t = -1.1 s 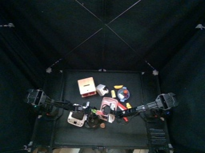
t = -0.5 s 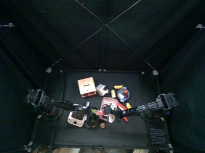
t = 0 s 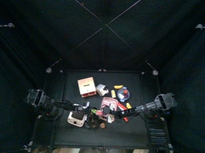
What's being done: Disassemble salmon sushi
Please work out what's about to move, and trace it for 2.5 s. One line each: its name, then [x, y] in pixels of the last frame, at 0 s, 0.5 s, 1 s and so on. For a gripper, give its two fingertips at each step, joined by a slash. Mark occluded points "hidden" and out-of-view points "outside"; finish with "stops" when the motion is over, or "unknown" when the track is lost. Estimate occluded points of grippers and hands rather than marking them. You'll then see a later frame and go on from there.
pink salmon slice: [100, 112] [100, 112] [100, 111] [100, 111] [102, 110] [103, 110]
robot's right gripper: [101, 116]/[103, 109] [102, 115]/[103, 109] [102, 114]/[103, 109] [102, 114]/[103, 109] [103, 113]/[104, 109] [105, 113]/[106, 108]

